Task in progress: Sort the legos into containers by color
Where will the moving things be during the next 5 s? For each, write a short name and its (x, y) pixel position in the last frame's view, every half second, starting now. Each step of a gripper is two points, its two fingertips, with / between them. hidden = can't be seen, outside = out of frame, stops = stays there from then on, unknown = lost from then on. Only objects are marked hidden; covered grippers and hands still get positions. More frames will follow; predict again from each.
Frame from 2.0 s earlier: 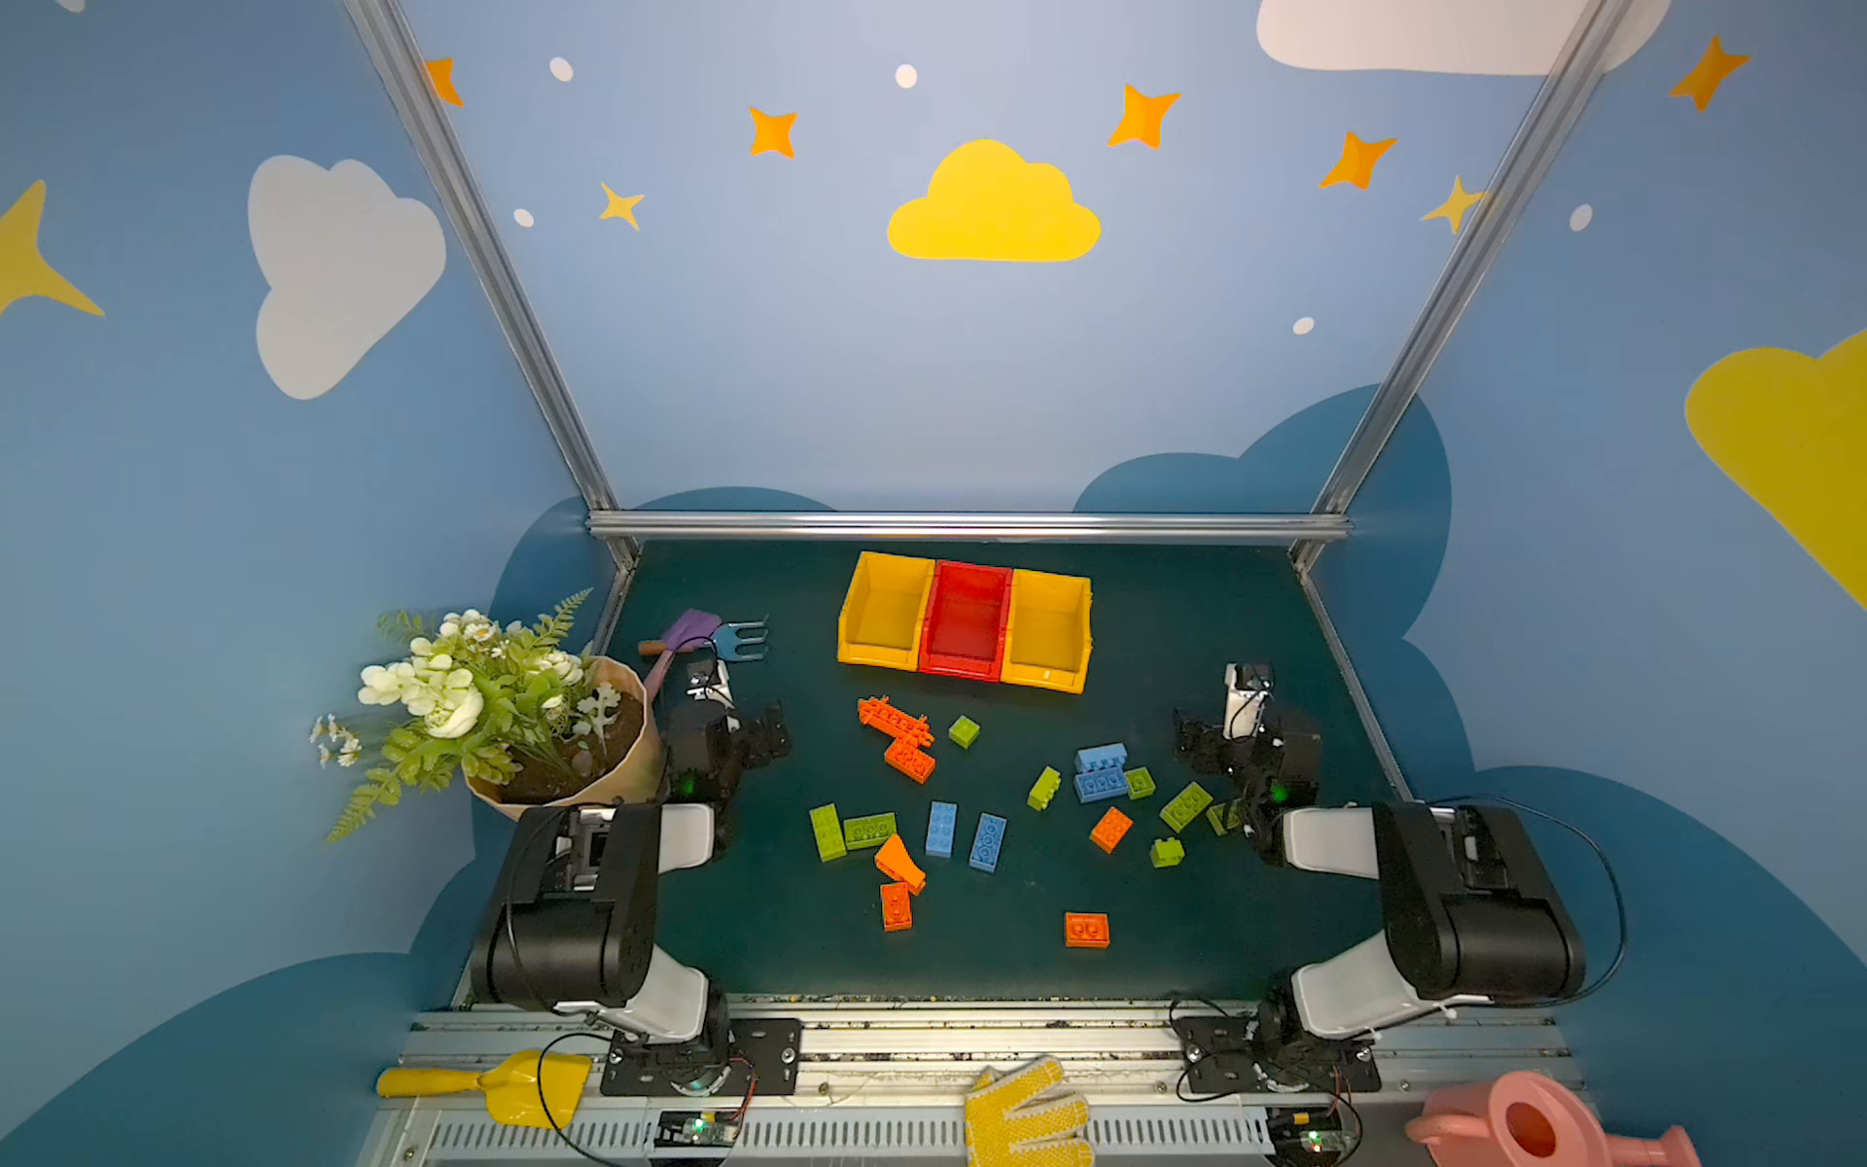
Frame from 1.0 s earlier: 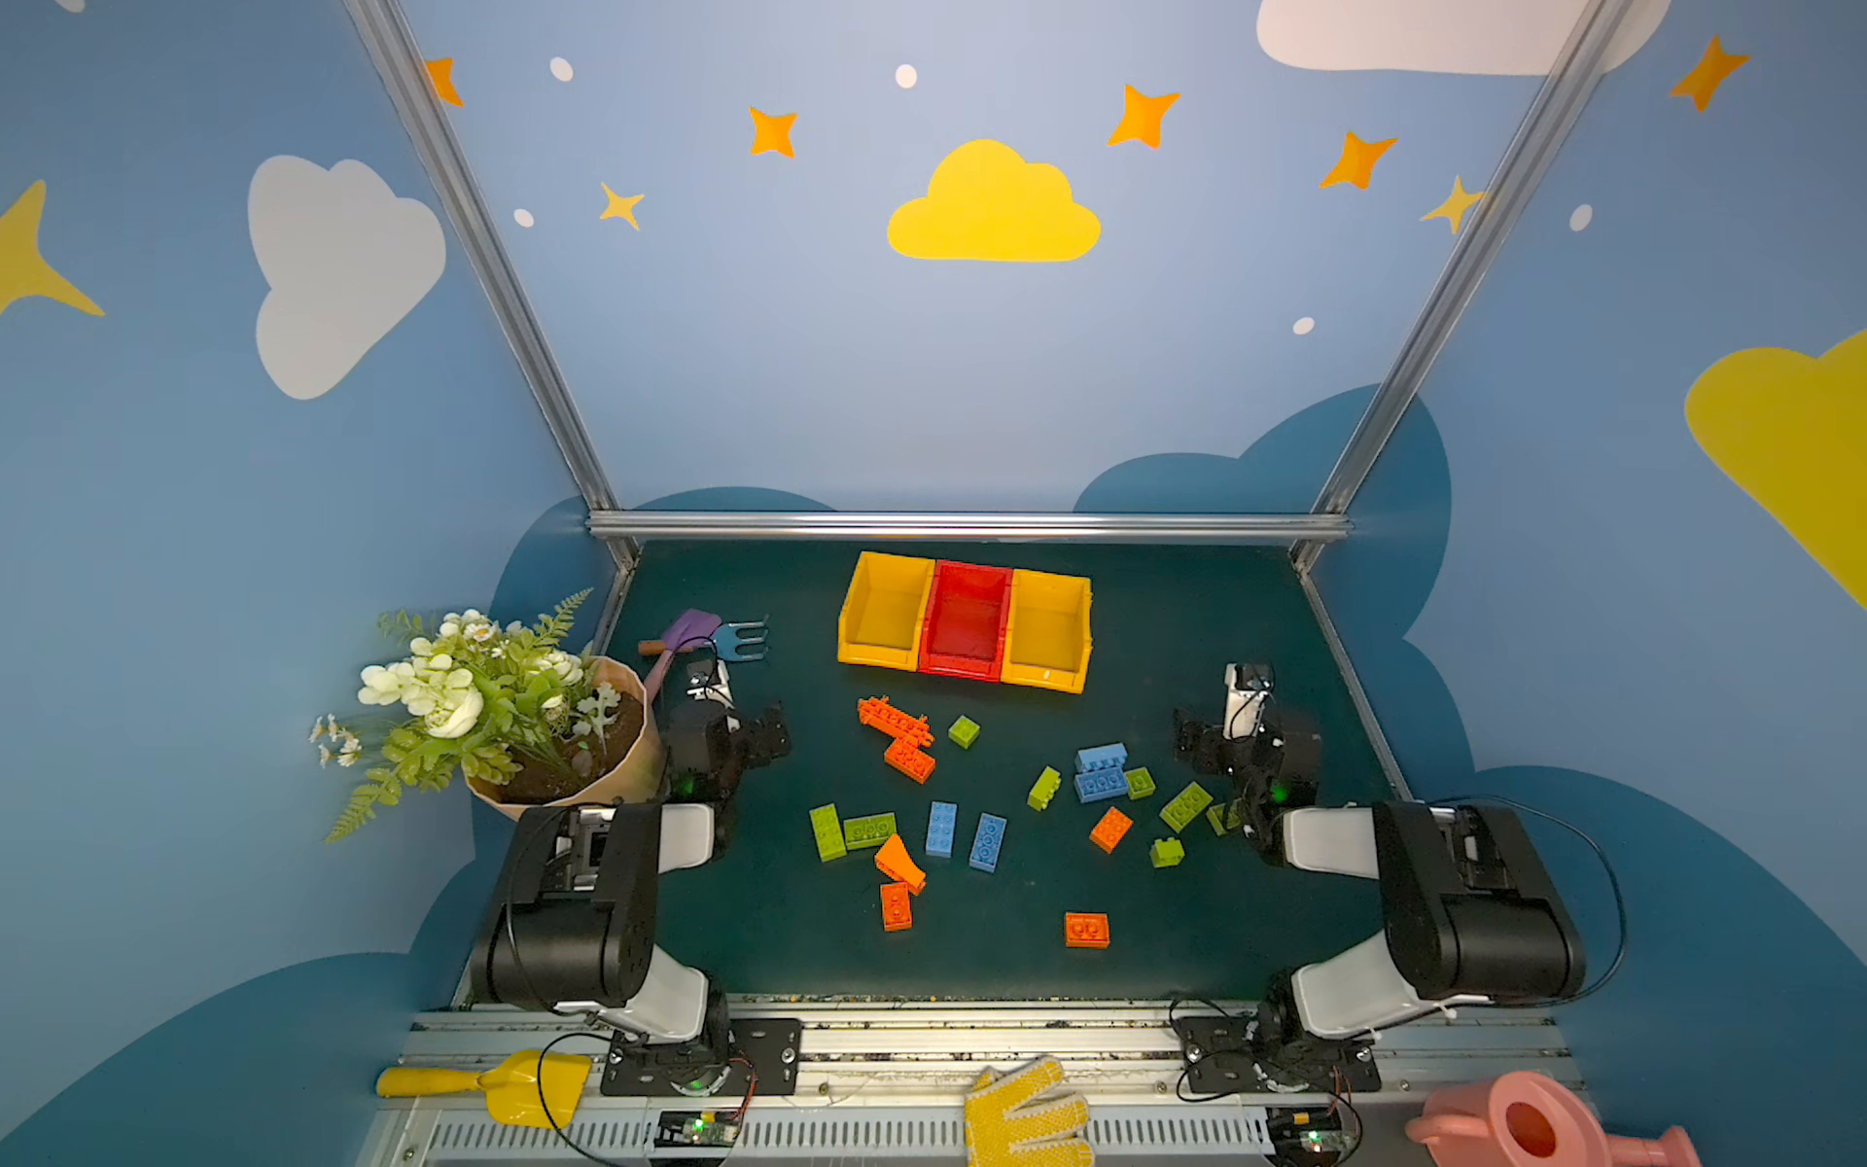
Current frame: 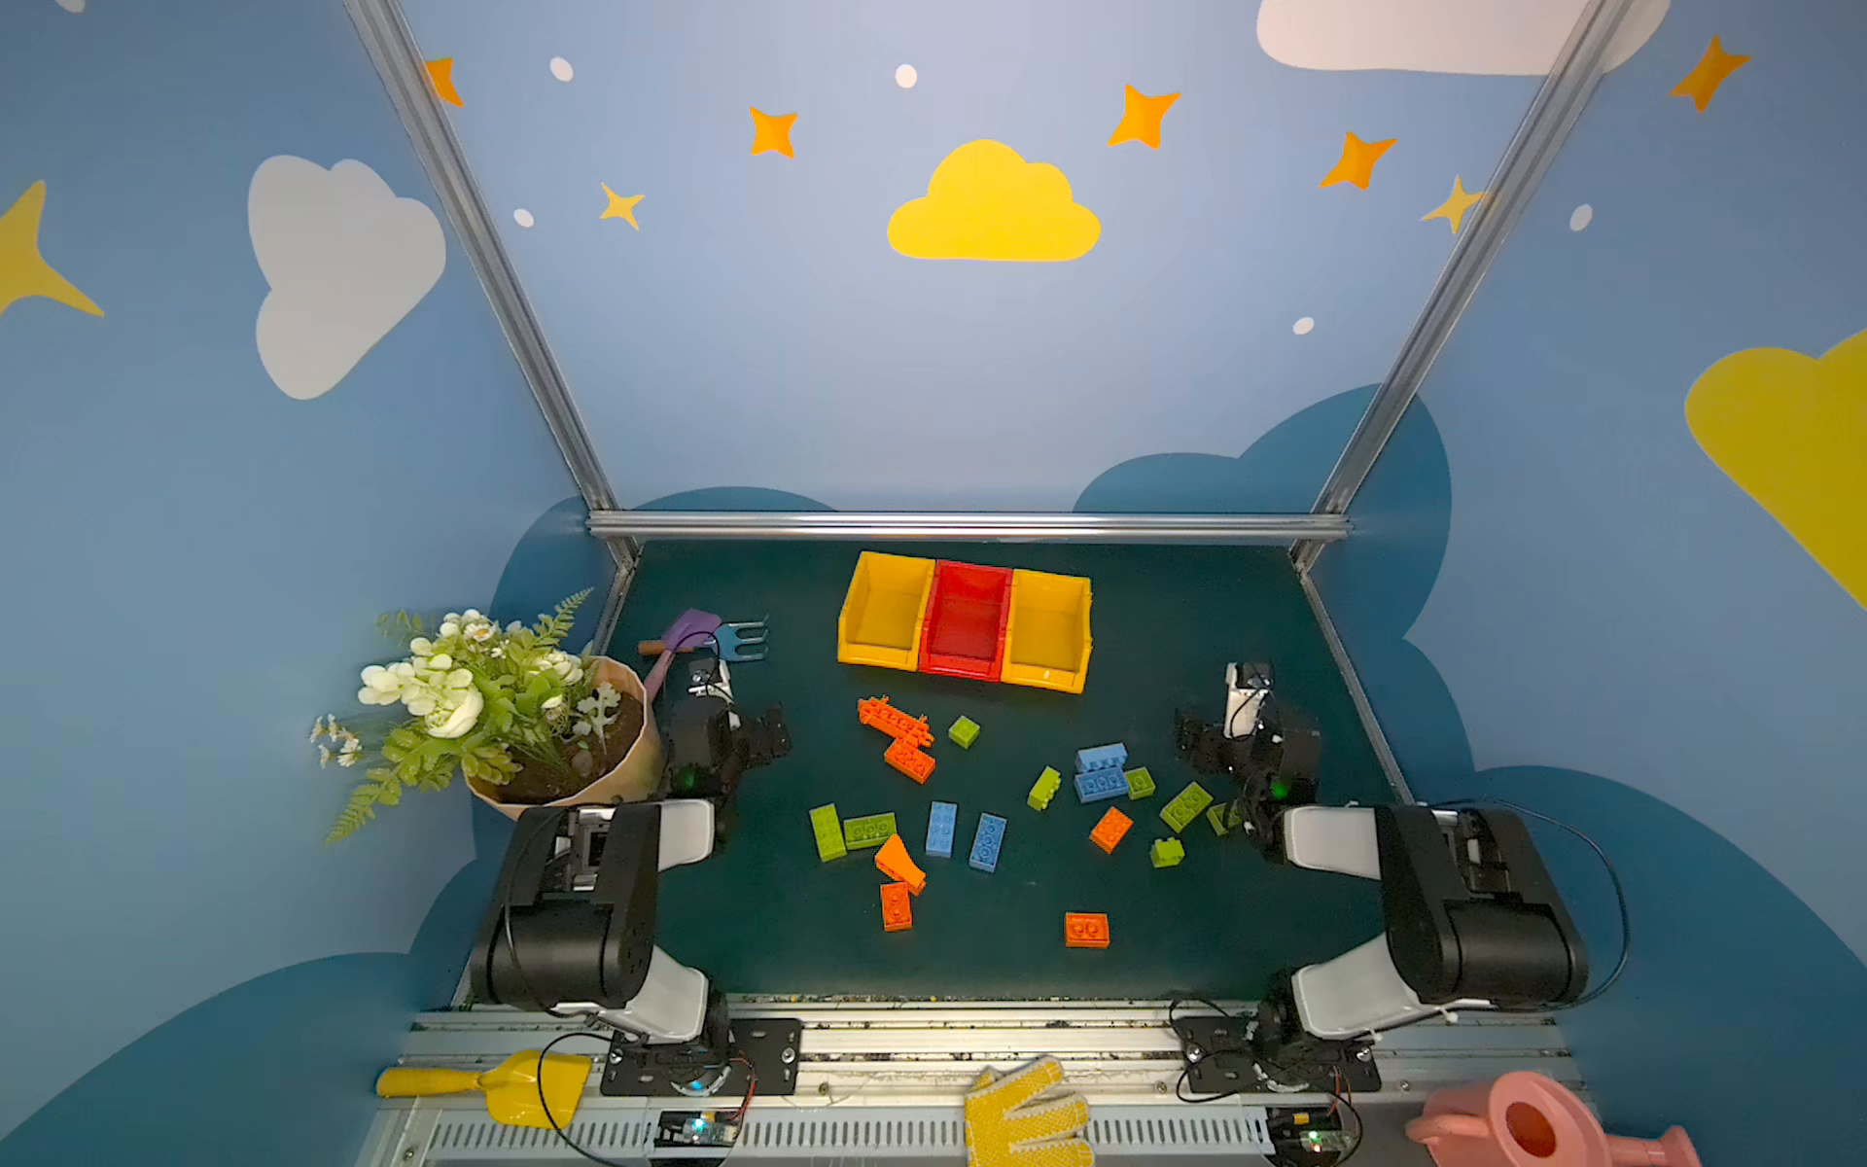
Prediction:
robot's left gripper: (710, 714)/(777, 708) (763, 619)/(833, 625) (868, 676)/(937, 693) (869, 709)/(938, 722) (842, 739)/(913, 744) (832, 733)/(899, 719) (854, 752)/(903, 723) (866, 738)/(907, 710) (876, 727)/(905, 707) (889, 721)/(906, 710) (886, 714)/(903, 704)
robot's right gripper: (1179, 712)/(1242, 711) (1191, 643)/(1259, 654) (1135, 738)/(1203, 742) (1099, 765)/(1161, 769) (1067, 747)/(1129, 746) (1068, 735)/(1133, 736) (1086, 732)/(1153, 732) (1102, 744)/(1171, 744) (1114, 754)/(1185, 754) stops

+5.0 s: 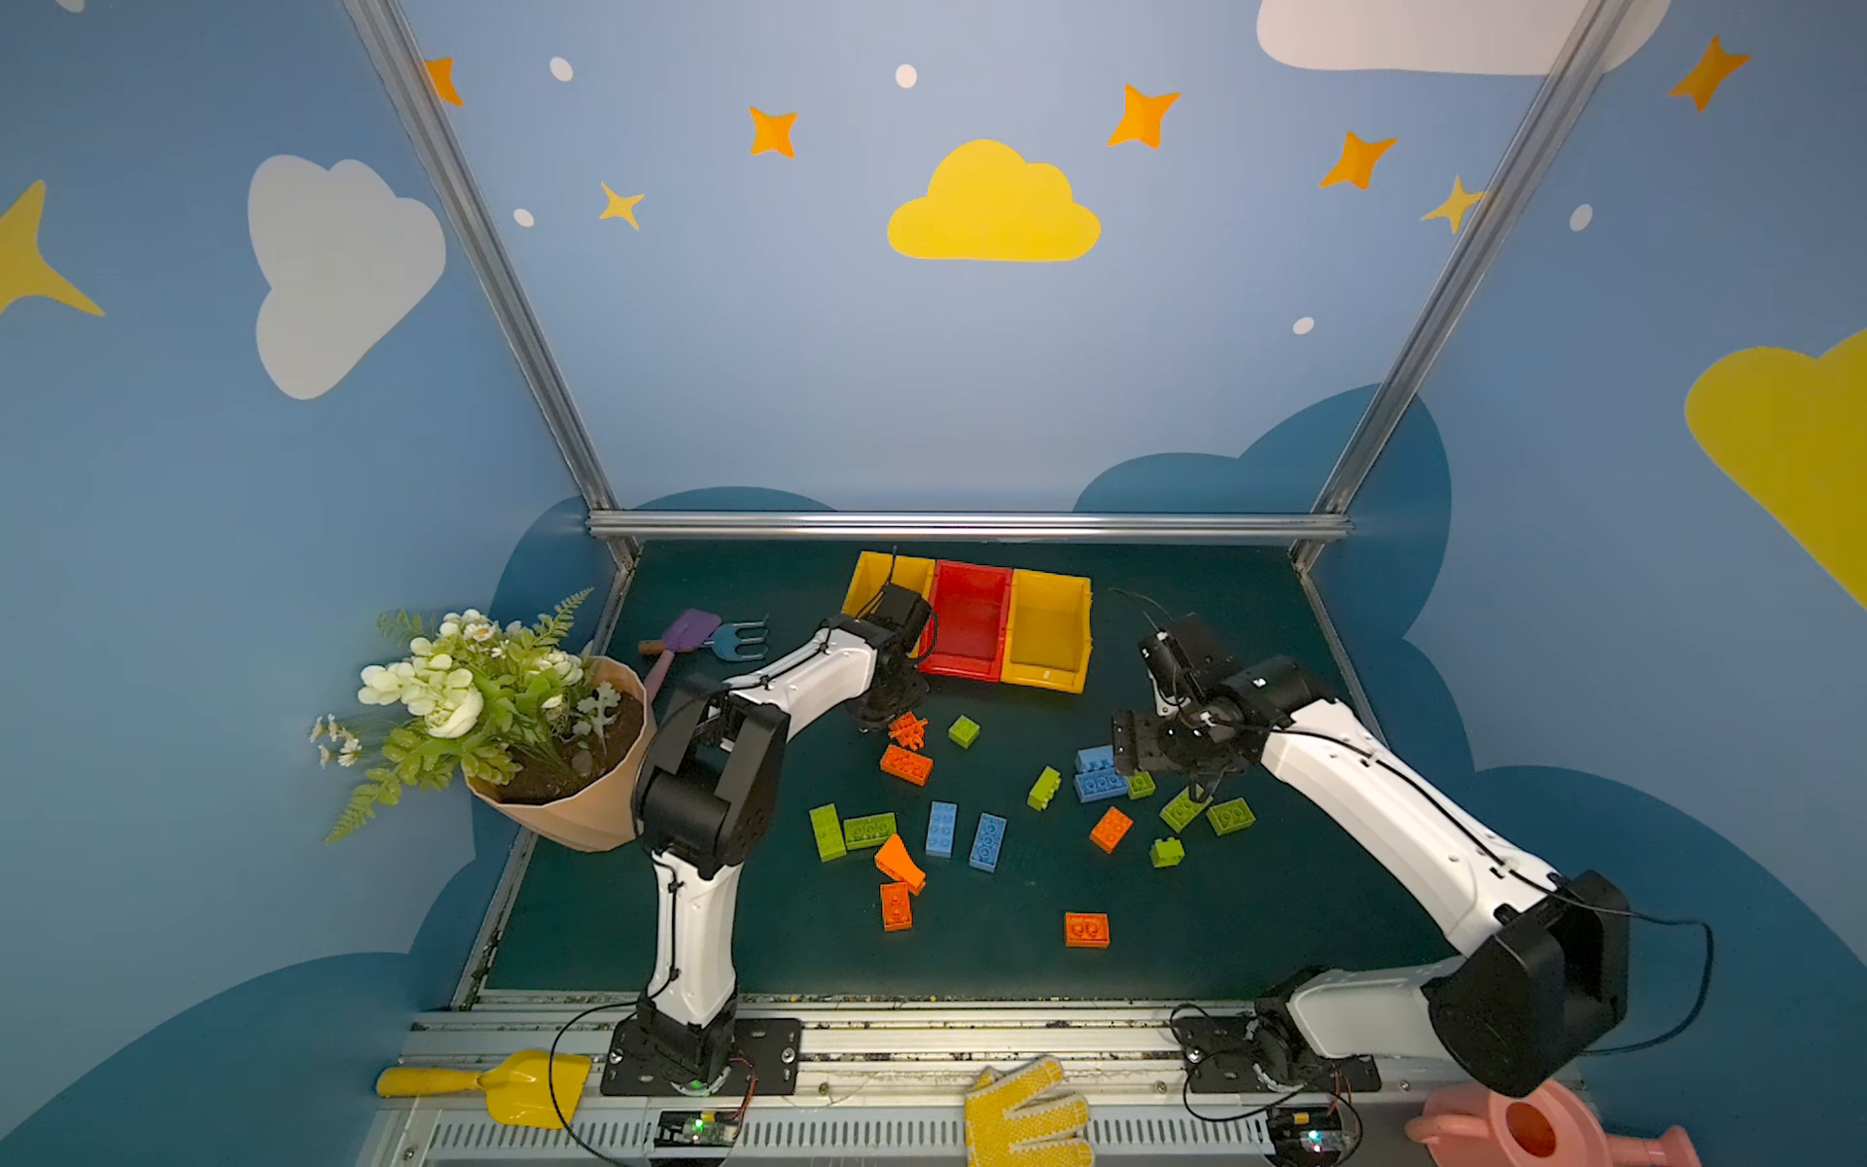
orange lego chassis piece: (901, 721) (931, 662) (951, 636) (961, 624) stops
orange lego brick: (907, 764) (907, 764) (907, 764) (907, 764) (907, 764) (907, 764) (907, 764) (907, 764) (907, 764) (907, 770) (957, 619)
robot's left gripper: (886, 714)/(903, 704) (910, 653)/(930, 649) (949, 606)/(968, 606) (938, 596)/(983, 592) (872, 696)/(929, 679) (855, 773)/(924, 752) (882, 782)/(938, 738) (876, 785)/(930, 742) (884, 789)/(927, 756) (898, 779)/(911, 770) (962, 598)/(979, 594)
robot's right gripper: (1120, 755)/(1192, 755) (1124, 747)/(1197, 749) (1127, 743)/(1200, 748) (1124, 737)/(1197, 742) (1108, 744)/(1179, 749) (1119, 788)/(1190, 791) (1130, 788)/(1204, 791) (1120, 763)/(1194, 764) (1131, 786)/(1205, 793) stops

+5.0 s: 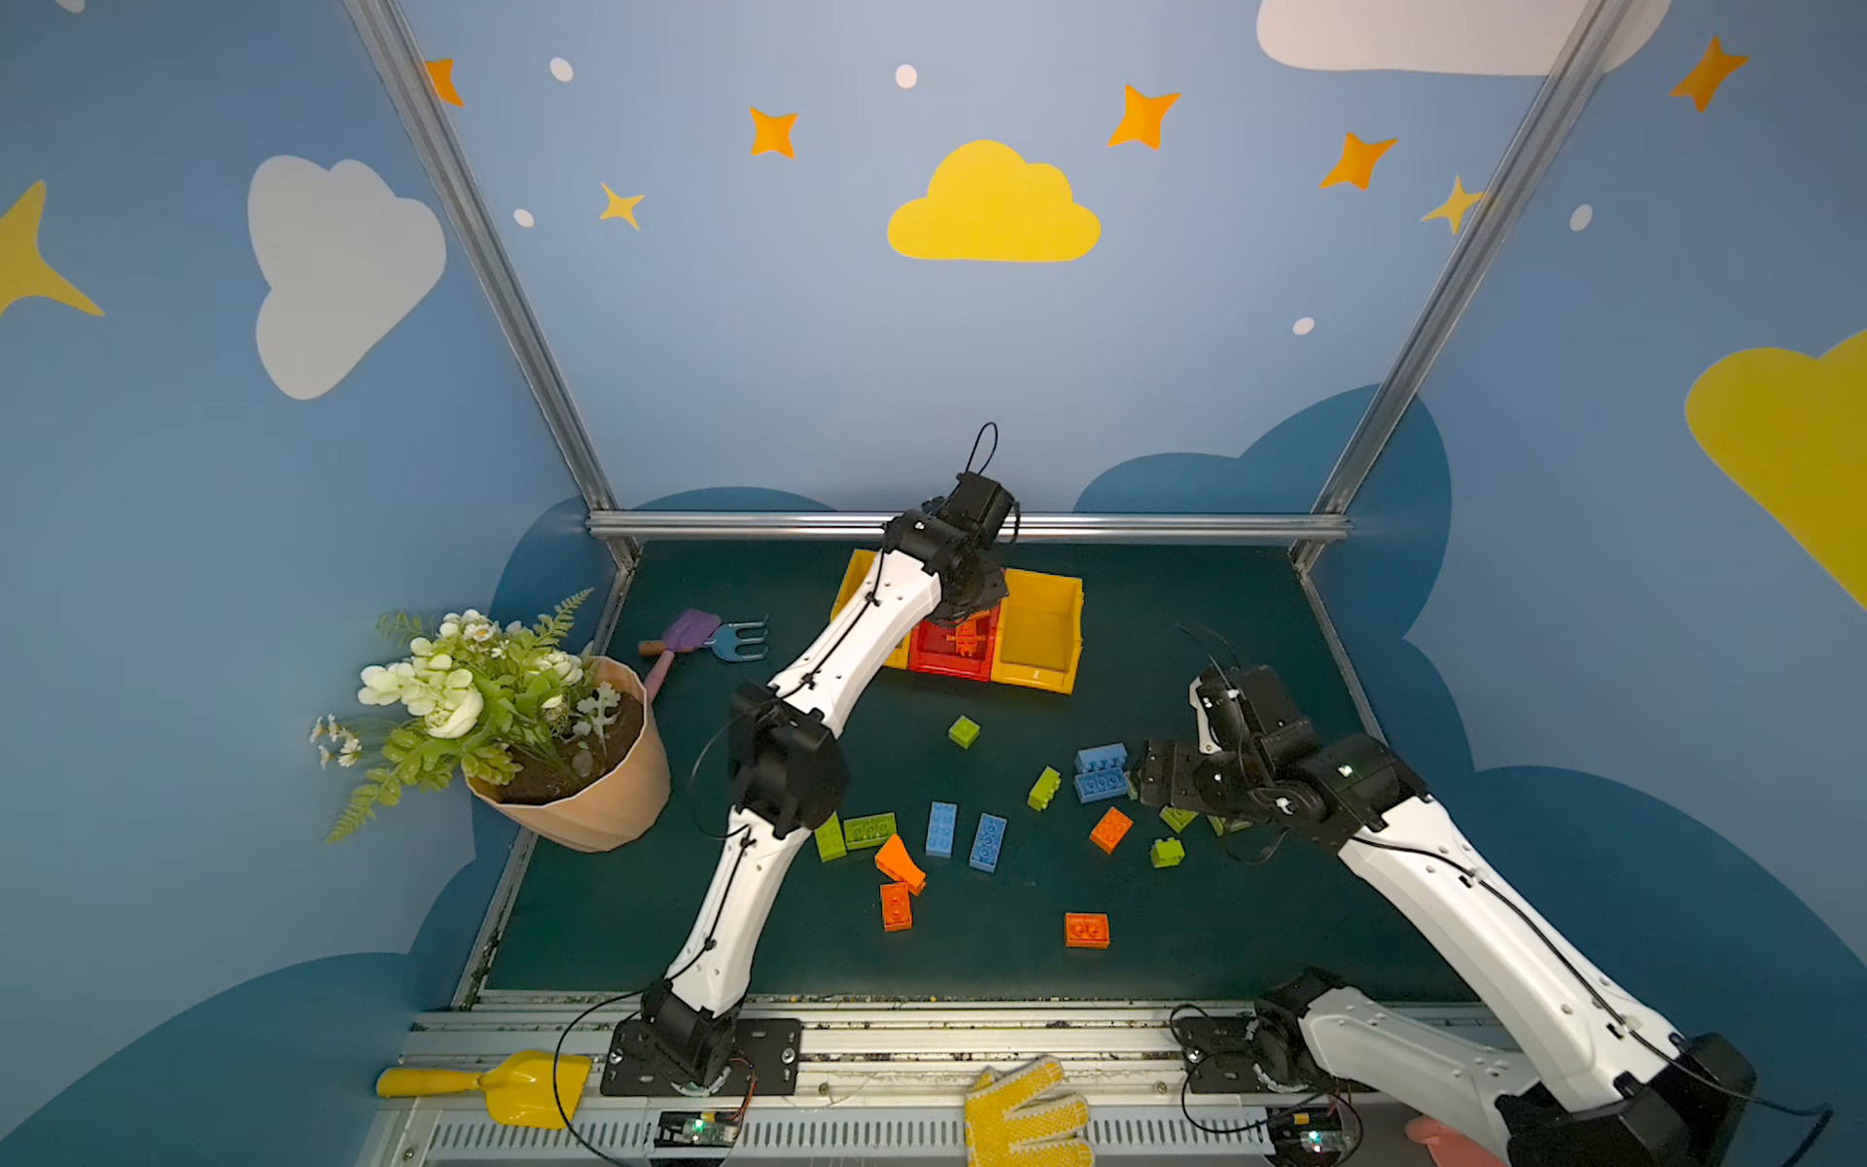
robot's left gripper: (962, 598)/(979, 594) (932, 602)/(951, 599) (936, 606)/(987, 598) (876, 740)/(937, 740) (852, 873)/(912, 853) (867, 875)/(924, 854) (898, 850)/(938, 836) (903, 847)/(938, 837) (902, 848)/(938, 839) (875, 874)/(928, 865) (894, 869)/(934, 863)
robot's right gripper: (1138, 773)/(1211, 784) (1134, 742)/(1207, 756) (1134, 734)/(1207, 747) (1126, 803)/(1197, 817) (1119, 822)/(1191, 831) (1127, 824)/(1201, 832) (1137, 826)/(1212, 834) (1147, 830)/(1223, 839) (1156, 840)/(1232, 851) stops

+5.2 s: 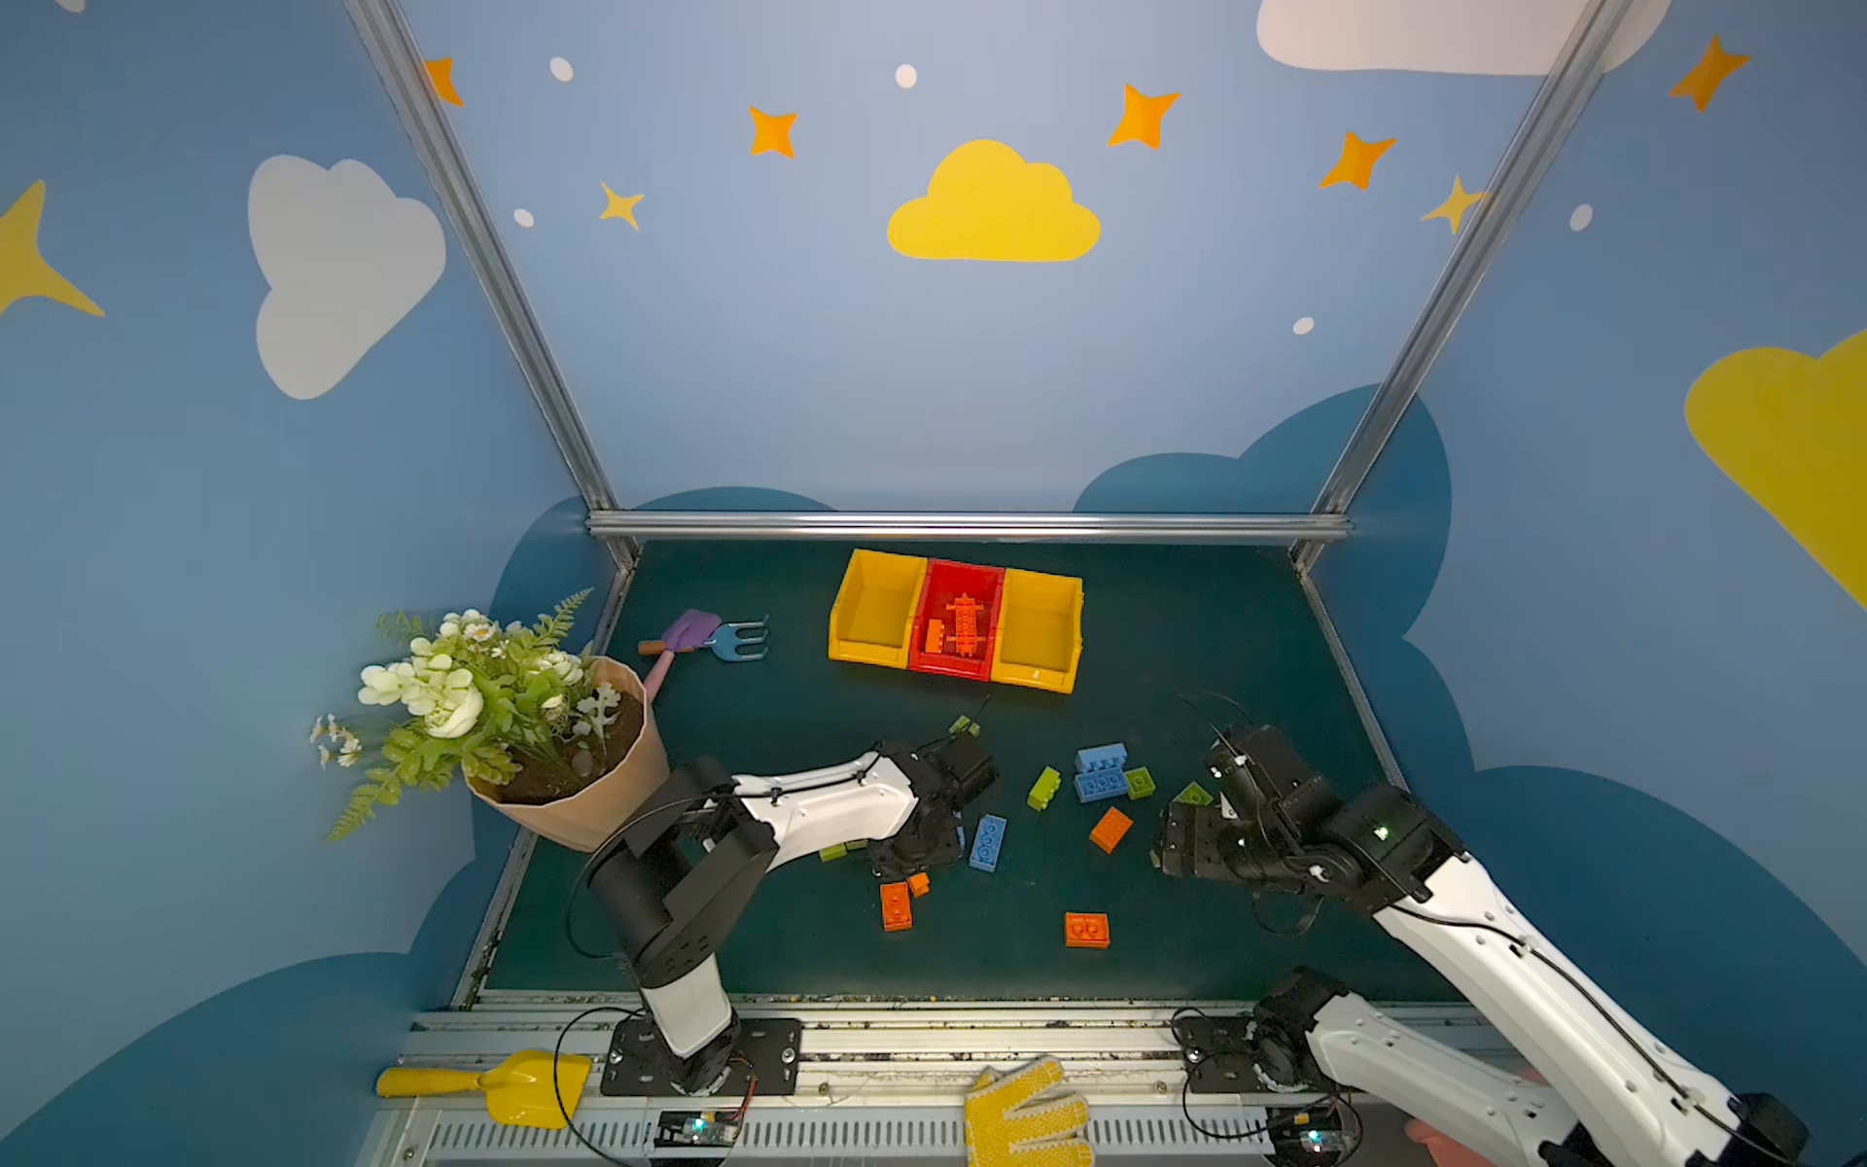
curved orange lego brick: (916, 866) hidden hidden hidden hidden (951, 621) stops
robot's left gripper: (903, 864)/(934, 860) (913, 846)/(928, 845) (922, 782)/(937, 782) (944, 653)/(957, 654) (935, 609)/(982, 610) (904, 633)/(957, 632) (839, 752)/(898, 746) (836, 799)/(911, 794) (819, 898)/(893, 884) (849, 904)/(921, 894) (877, 910)/(919, 906)
robot's right gripper: (1160, 843)/(1238, 855) (1161, 844)/(1239, 855) (1154, 832)/(1233, 841) (1149, 793)/(1227, 800) (1158, 775)/(1236, 784) (1147, 770)/(1222, 779) (1124, 776)/(1196, 783) (1109, 779)/(1186, 789) (1112, 814)/(1188, 818) (1152, 855)/(1227, 856) (1187, 883)/(1265, 886)

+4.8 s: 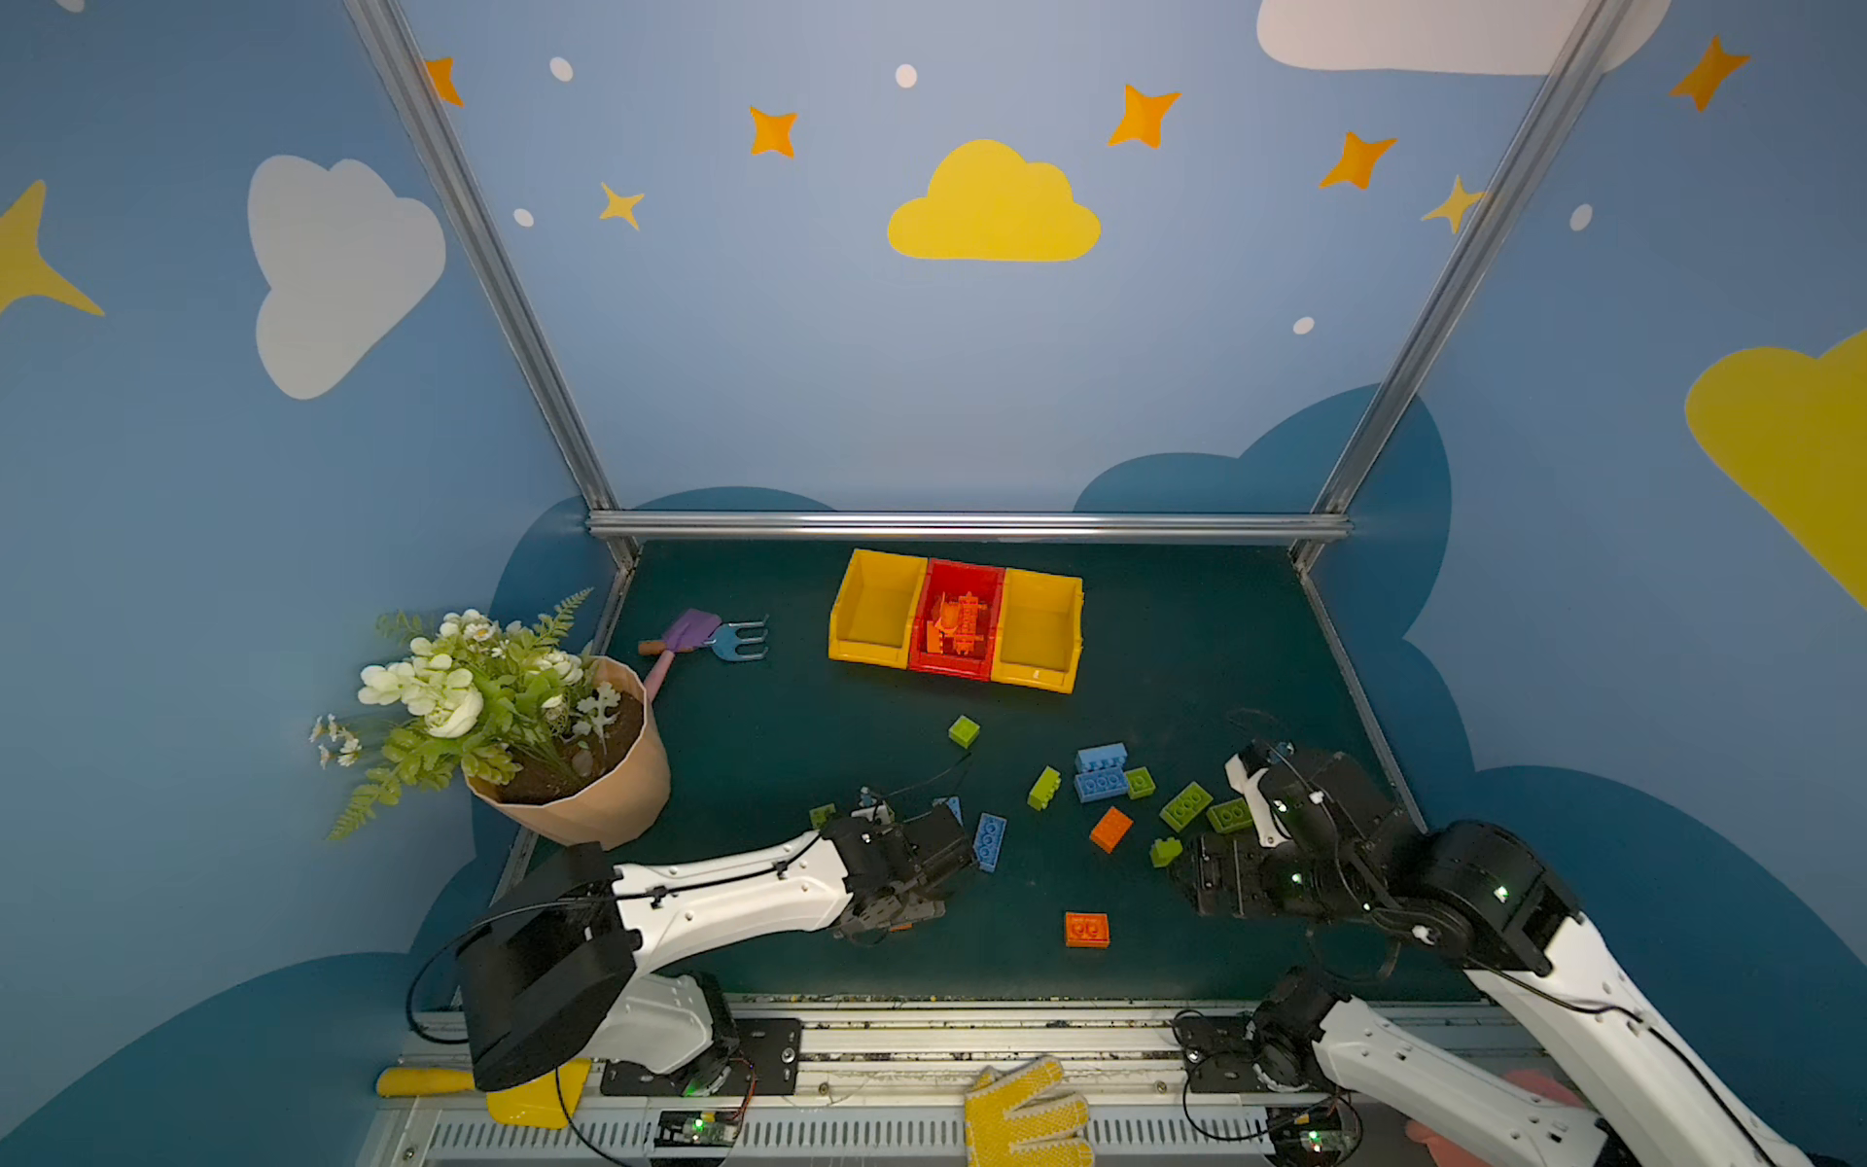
orange lego brick: (1085, 931) (1085, 931) (1085, 931) (1085, 931) (1085, 931) (1085, 931) (1085, 931) (1085, 931) (1070, 926) (1039, 854) (1008, 713)
robot's left gripper: (865, 904)/(926, 897) (891, 909)/(910, 907) (932, 756)/(950, 754) (927, 584)/(942, 582) (936, 586)/(950, 584) (925, 594)/(984, 585) (857, 683)/(931, 673) (749, 831)/(825, 803) (766, 826)/(843, 809) (778, 807)/(850, 786) (814, 745)/(884, 724)
robot's right gripper: (1172, 872)/(1249, 873) (1195, 890)/(1273, 894) (1207, 907)/(1283, 912) (1138, 816)/(1216, 828) (1101, 733)/(1175, 749) (1087, 726)/(1159, 739) (1104, 872)/(1182, 872) (1070, 936)/(1142, 933) (1052, 924)/(1090, 924) (1025, 865)/(1059, 865) (982, 677)/(1011, 679)

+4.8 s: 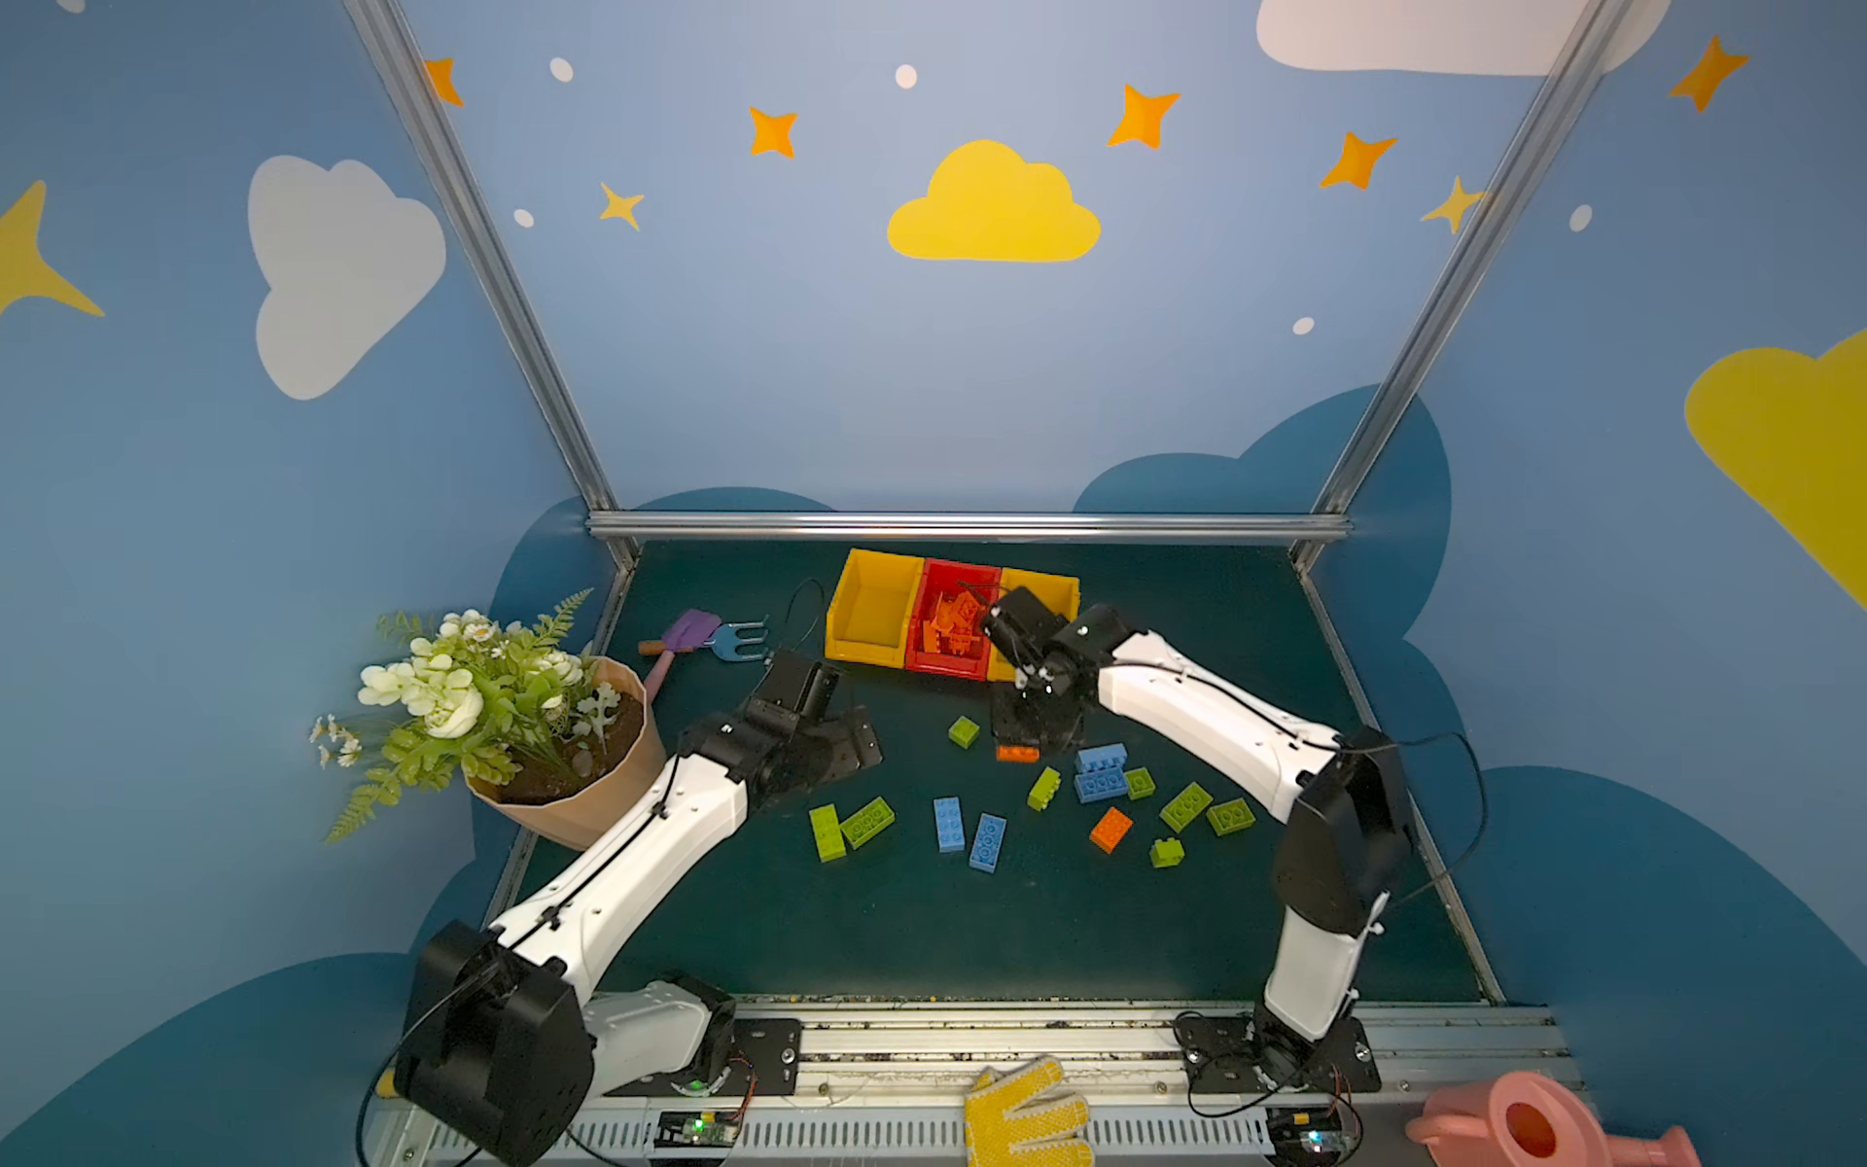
orange lego brick: (931, 636) (931, 636) (931, 636) (931, 636) (934, 643) (942, 659) (946, 679) stops
orange lego brick: (1018, 747) (987, 644) (960, 616) (965, 635) (971, 646) (982, 664) (987, 687) stops
joined yellow and red bins: (951, 621) (951, 621) (951, 621) (951, 621) (955, 625) (966, 639) (972, 659) stops
robot's left gripper: (807, 765)/(876, 743) (801, 736)/(871, 714) (793, 722)/(861, 700) (792, 711)/(860, 689) (782, 728)/(851, 705) (773, 746)/(842, 721) (778, 768)/(845, 740) (784, 774)/(849, 746) (840, 773)/(908, 765) stops
robot's right gripper: (1000, 741)/(1031, 744) (965, 622)/(990, 622) (939, 596)/(972, 594) (952, 594)/(997, 593) (977, 620)/(999, 620) (998, 636)/(1008, 636) (1006, 664)/(1017, 664) (1004, 671)/(1053, 670) (1080, 830)/(1136, 836) (1088, 829)/(1137, 845) (1097, 829)/(1114, 836)

